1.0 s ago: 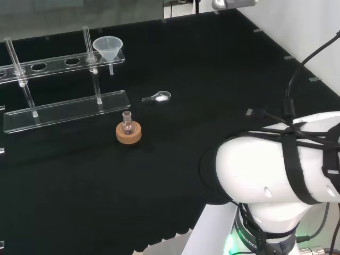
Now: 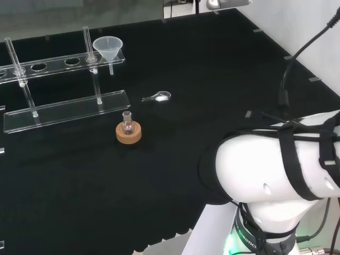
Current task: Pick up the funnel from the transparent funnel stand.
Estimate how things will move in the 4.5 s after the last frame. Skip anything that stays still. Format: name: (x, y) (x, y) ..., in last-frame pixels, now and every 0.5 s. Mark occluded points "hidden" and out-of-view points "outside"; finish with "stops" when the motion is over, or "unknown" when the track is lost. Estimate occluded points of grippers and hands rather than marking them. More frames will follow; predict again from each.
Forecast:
robot's hand: outside outside outside outside (109, 10) (100, 31) (102, 37) (102, 43) (104, 46) (111, 49)

